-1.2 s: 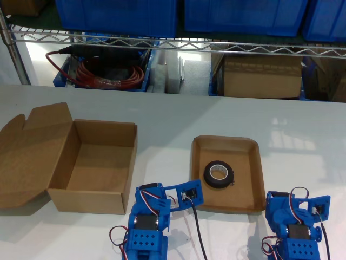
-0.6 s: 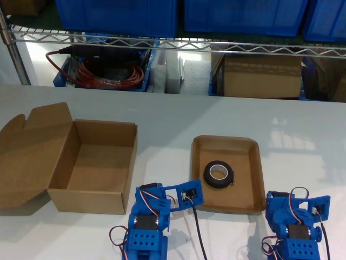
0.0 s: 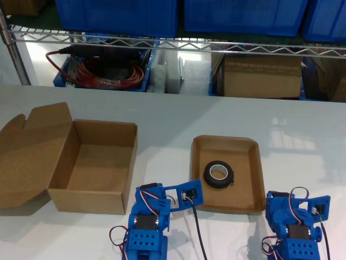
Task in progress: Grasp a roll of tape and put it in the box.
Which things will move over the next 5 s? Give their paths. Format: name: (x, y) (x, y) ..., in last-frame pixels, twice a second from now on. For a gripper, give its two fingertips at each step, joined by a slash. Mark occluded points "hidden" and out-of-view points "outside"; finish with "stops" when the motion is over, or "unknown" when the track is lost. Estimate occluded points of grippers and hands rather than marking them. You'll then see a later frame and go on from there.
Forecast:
black tape roll: (218, 174) (218, 174) (218, 174) (218, 174) (218, 174) (218, 175) (218, 177) (217, 180) (217, 179) (93, 148) (90, 150)
left gripper: (153, 197)/(150, 198) (155, 191)/(152, 192) (173, 163)/(168, 162) (210, 153)/(200, 149) (221, 171)/(205, 162) (220, 175)/(202, 167) (217, 177)/(202, 171) (214, 179)/(204, 174) (194, 162)/(184, 159) (123, 147)/(113, 148) (87, 150)/(77, 153)

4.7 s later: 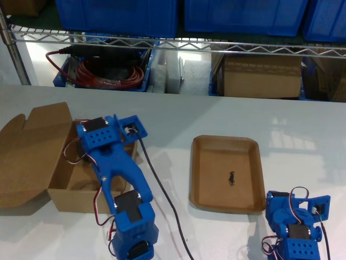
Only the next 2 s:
black tape roll: (93, 148) (88, 151) (90, 160) (92, 168) (94, 173)
left gripper: (89, 148)/(79, 151) (85, 151)/(75, 154) (111, 168)/(104, 170) (138, 185)/(133, 186) (154, 195)/(150, 196)

